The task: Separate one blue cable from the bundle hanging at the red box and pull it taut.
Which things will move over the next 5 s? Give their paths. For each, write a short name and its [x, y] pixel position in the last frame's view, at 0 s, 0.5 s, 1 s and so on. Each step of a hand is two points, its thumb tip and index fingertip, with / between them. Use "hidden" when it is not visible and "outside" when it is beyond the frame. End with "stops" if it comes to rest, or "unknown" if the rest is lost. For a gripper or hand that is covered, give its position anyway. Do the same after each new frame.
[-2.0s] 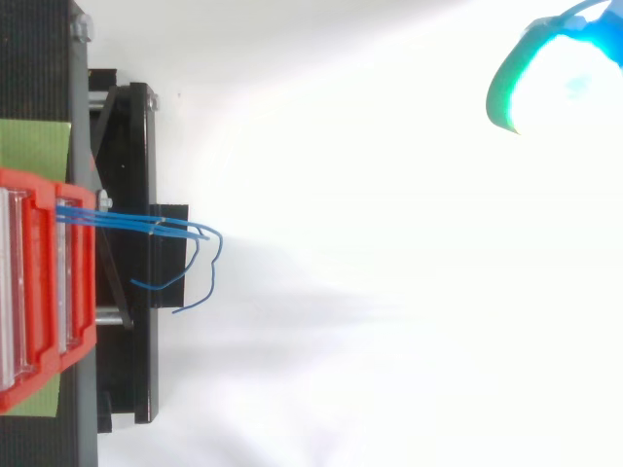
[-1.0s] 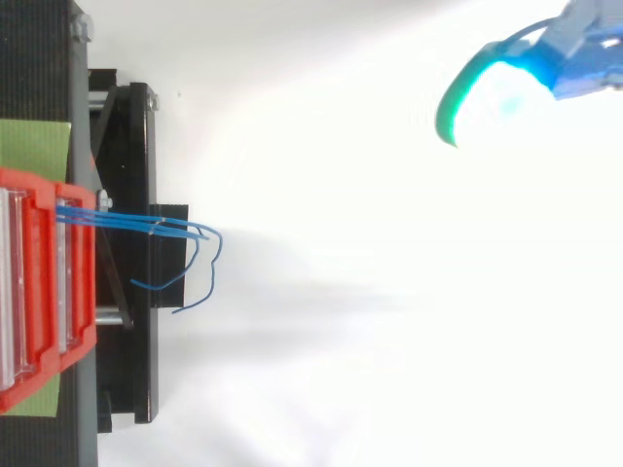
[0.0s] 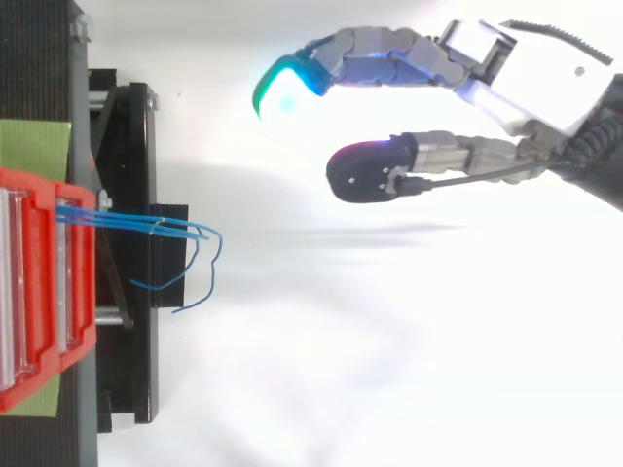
blue cable with yellow tag: [175, 223] [175, 223] [174, 227] [173, 233] [176, 240] [177, 240] [177, 224] [177, 218] [179, 216] [189, 219] [199, 222]
blue cable: [164, 231] [164, 231] [163, 235] [162, 241] [164, 251] [167, 252] [169, 233] [170, 228] [173, 223] [181, 226] [190, 229]
blue cable: [149, 229] [149, 229] [149, 233] [148, 239] [150, 245] [153, 246] [156, 232] [156, 226] [160, 220] [168, 222] [176, 224]
robot hand with glowing fingertips: [326, 170]/[266, 124] [250, 195]/[202, 153] [222, 254]/[177, 209] [206, 321]/[161, 271] [195, 340]/[150, 290] [189, 341]/[145, 294] [180, 309]/[150, 278] [169, 302]/[149, 272] [182, 274]/[166, 253] [184, 276]/[176, 261] [187, 277]/[185, 270]

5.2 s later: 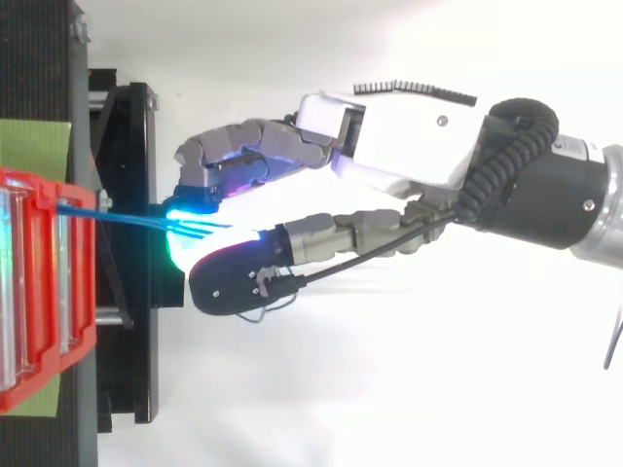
blue cable with yellow tag: [202, 224] [214, 217] [222, 214] [228, 204] [233, 194] [238, 184] [242, 167] [233, 156] [234, 155] [245, 160] [242, 173]
blue cable: [193, 231] [200, 226] [205, 223] [212, 214] [217, 207] [223, 199] [228, 183] [229, 173] [224, 173] [219, 177] [214, 188]
blue cable: [179, 225] [191, 221] [197, 219] [204, 205] [212, 191] [220, 177] [219, 164] [218, 158] [194, 172] [164, 192] [169, 195]
robot hand with glowing fingertips: [188, 277]/[189, 273] [198, 268]/[195, 266] [202, 270]/[195, 263] [200, 249]/[198, 251] [214, 258]/[204, 241] [228, 267]/[209, 230] [207, 203]/[207, 210] [198, 181]/[206, 200] [210, 205]/[205, 199] [224, 229]/[208, 198] [227, 229]/[218, 204]

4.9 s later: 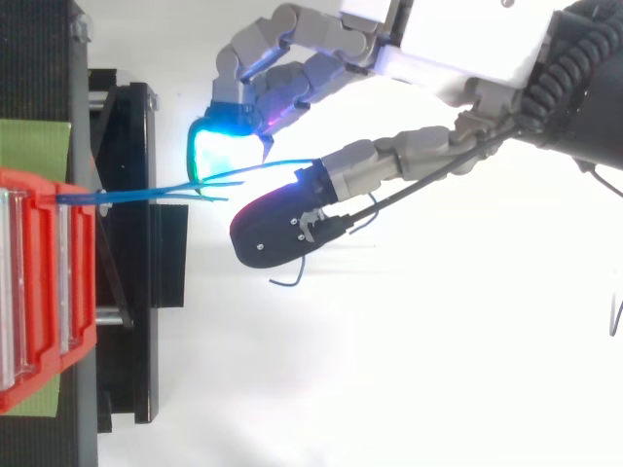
blue cable with yellow tag: [241, 170] [243, 183] [241, 195] [237, 206] [234, 216] [235, 218] [237, 219] [238, 218] [241, 218] [243, 219] [245, 221]
blue cable: [214, 185] [216, 202] [205, 214] [186, 223] [167, 232] [163, 236] [161, 238] stops
blue cable: [164, 196] [189, 194] [200, 201] [201, 213] [202, 225] [202, 226] [181, 214] [153, 199] [149, 195] stops
robot hand with glowing fingertips: [228, 233]/[216, 202] [225, 216]/[224, 210] [225, 217]/[228, 220] [228, 231]/[230, 231] [231, 244]/[233, 242] [232, 247]/[233, 245] [235, 250]/[236, 246] [240, 252]/[240, 247] [240, 246]/[243, 247] [240, 239]/[246, 248] [240, 235]/[248, 250]

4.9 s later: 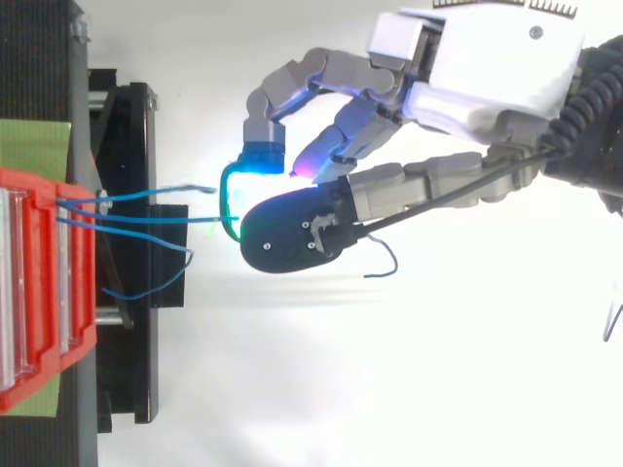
blue cable with yellow tag: [245, 219] [245, 229] [255, 235] [263, 240] [269, 242] [269, 244] [270, 248] [267, 257] [268, 266] [269, 269] [269, 271]
blue cable: [159, 241] [159, 241] [159, 241] [159, 242] [159, 243] [159, 243] [158, 245] [155, 251] stops
blue cable: [151, 193] [152, 191] [152, 192] [152, 194] [153, 196] [153, 196] [153, 198] [154, 205] [155, 210] stops
robot hand with glowing fingertips: [239, 233]/[248, 248] [242, 243]/[250, 258] [244, 248]/[251, 263] [245, 253]/[252, 266] [244, 255]/[252, 269] [244, 258]/[253, 272] [245, 265]/[252, 274] [247, 273]/[250, 275] [248, 281]/[250, 281] [248, 281]/[252, 287] [247, 278]/[255, 293]

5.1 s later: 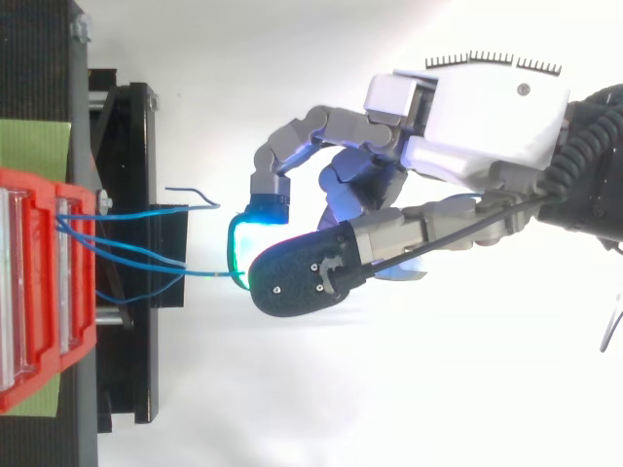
blue cable with yellow tag: [269, 271] [268, 279] [267, 282] [270, 261] [271, 257] [271, 255] [273, 247] [276, 239] [278, 235] [278, 243] [261, 248]
blue cable: [155, 212] [155, 214] [155, 215] [152, 200] [151, 199] [151, 200] [151, 196] [151, 194] [151, 195] [152, 200] [150, 193]
robot hand with glowing fingertips: [247, 277]/[255, 294] [252, 298]/[254, 296] [254, 305]/[252, 298] [254, 308]/[252, 299] [252, 305]/[255, 299] [251, 293]/[258, 297] [258, 287]/[264, 294] [264, 277]/[269, 289] [261, 266]/[270, 286] [264, 271]/[267, 288] [246, 283]/[241, 298]

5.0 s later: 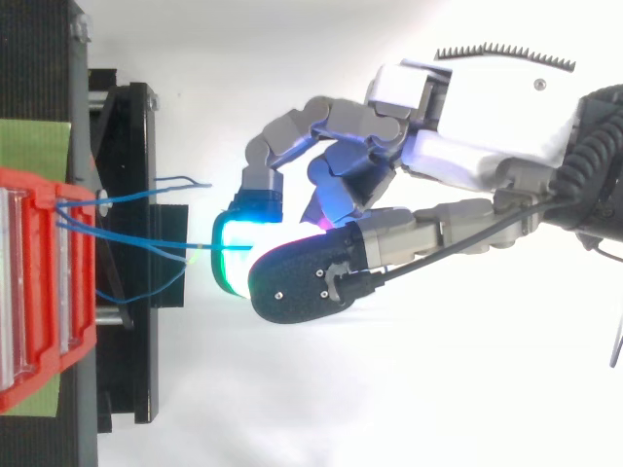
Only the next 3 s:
robot hand with glowing fingertips: [246, 283]/[241, 298] [246, 282]/[240, 298] [247, 269]/[242, 298] stops

